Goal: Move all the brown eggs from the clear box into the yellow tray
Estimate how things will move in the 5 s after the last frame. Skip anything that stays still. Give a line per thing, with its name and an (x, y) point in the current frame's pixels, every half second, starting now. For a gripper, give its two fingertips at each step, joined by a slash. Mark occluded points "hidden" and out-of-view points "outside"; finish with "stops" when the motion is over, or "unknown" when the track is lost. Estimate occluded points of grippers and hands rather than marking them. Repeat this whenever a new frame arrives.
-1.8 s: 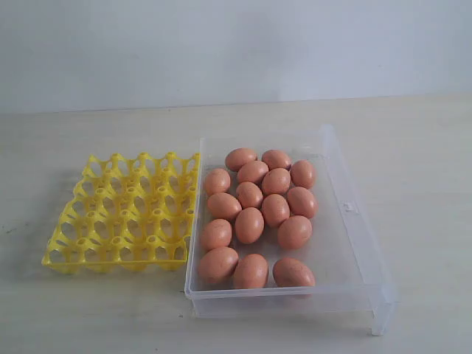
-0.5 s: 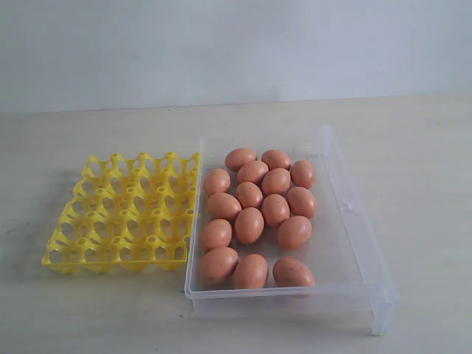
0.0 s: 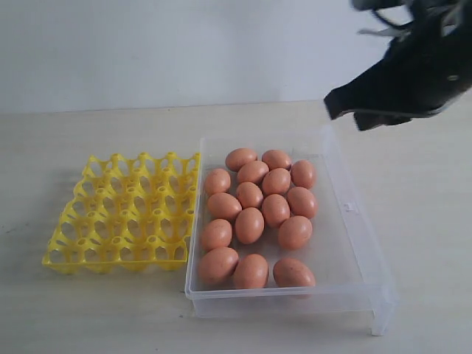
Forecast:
brown egg: (302, 202) (302, 202) (302, 202) (303, 203) (217, 127) (134, 87) (104, 116) (96, 124) (92, 134) (88, 144) (92, 160)
robot's right gripper: (355, 125)/(361, 123) (296, 195)/(332, 181) (292, 197)/(323, 181) (289, 210)/(315, 196) (211, 79)/(238, 65) (120, 107)/(151, 98) (90, 120)/(119, 113) (83, 132)/(112, 125) (83, 138)/(111, 132) (76, 146)/(103, 140) (75, 150)/(104, 144)

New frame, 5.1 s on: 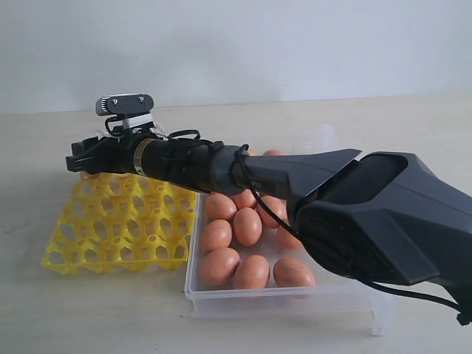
brown egg: (248, 226) (248, 226) (248, 226) (246, 227) (245, 227) hidden hidden hidden hidden (123, 161) (123, 161)
brown egg: (271, 211) (271, 211) (271, 211) hidden hidden (280, 204) stops
brown egg: (216, 235) (216, 235) (216, 235) (215, 243) (215, 250) stops
brown egg: (219, 265) (219, 265) (219, 265) (223, 274) (228, 282) (227, 285) stops
brown egg: (251, 275) (251, 275) (251, 275) (257, 276) (264, 277) stops
robot's right gripper: (76, 149)/(106, 143) (77, 72)/(116, 71) (208, 174)/(241, 151) (230, 207)/(270, 203) (226, 227)/(265, 226) (206, 173)/(236, 165) (122, 133)/(151, 118) (100, 144)/(129, 133) (101, 155)/(128, 143) (105, 159)/(139, 144) (175, 146)/(212, 125)

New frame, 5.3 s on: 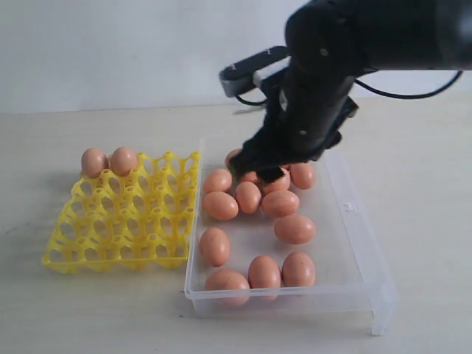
brown egg: (294, 229) (294, 229) hidden (275, 200) (193, 93) (150, 118) (143, 134) (148, 139) (148, 145) (149, 153) (150, 160)
robot's right gripper: (262, 183)/(301, 160) (293, 243)/(299, 201) (281, 248)/(284, 207) (294, 245)/(300, 215) (182, 100)/(213, 85) (120, 124)/(149, 122) (132, 138)/(159, 134) (139, 150)/(164, 146) (132, 145)/(158, 141) (135, 143)/(161, 140) (131, 148)/(163, 145)

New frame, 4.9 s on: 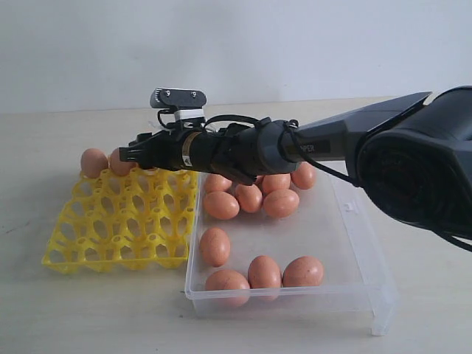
brown egg: (280, 204) (285, 204) (285, 204) (285, 204) (285, 204) (284, 204) (208, 118) (174, 123) (173, 135) (177, 144) (177, 149)
robot's right gripper: (133, 147)/(162, 145) (148, 138)/(184, 136) (248, 193)/(281, 166) (289, 221)/(305, 187) (289, 224)/(281, 188) (285, 222)/(280, 193) (191, 102)/(219, 89) (158, 133)/(184, 127) (165, 142)/(191, 136) (164, 148)/(190, 142) (161, 147)/(190, 141)

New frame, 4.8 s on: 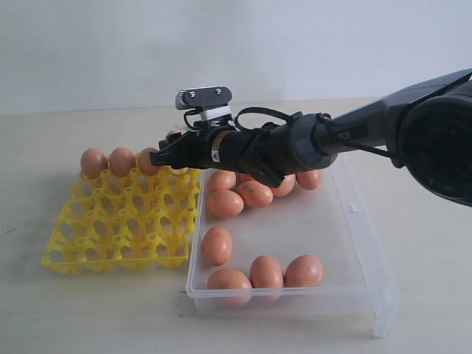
brown egg: (176, 145) (178, 157) (178, 159) (178, 159) (178, 159) hidden hidden hidden (178, 159) hidden hidden
brown egg: (224, 204) (224, 204) (224, 204) (224, 204) (224, 204) hidden hidden hidden (55, 119) (105, 152) hidden
robot's right gripper: (163, 147)/(189, 142) (164, 143)/(195, 137) (264, 135)/(299, 117) (240, 205)/(248, 173) (222, 217)/(230, 185) (223, 189)/(234, 162) (115, 149)/(142, 130) (75, 143)/(108, 136) (37, 124)/(68, 118) (99, 160)/(123, 140) (94, 160)/(122, 145)

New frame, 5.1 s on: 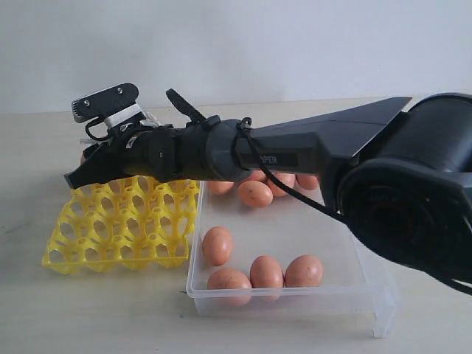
brown egg: hidden hidden hidden hidden (72, 110) (73, 126) (75, 152) (78, 164) (85, 180) stops
robot's right gripper: (91, 161)/(120, 147) (79, 176)/(108, 162) (79, 164)/(110, 154) (80, 125)/(105, 105) (60, 113)/(91, 99) (66, 131)/(95, 122) (62, 158)/(89, 147) (65, 165)/(92, 156) (63, 168)/(94, 157) (51, 109)/(87, 105) (230, 177)/(255, 155)

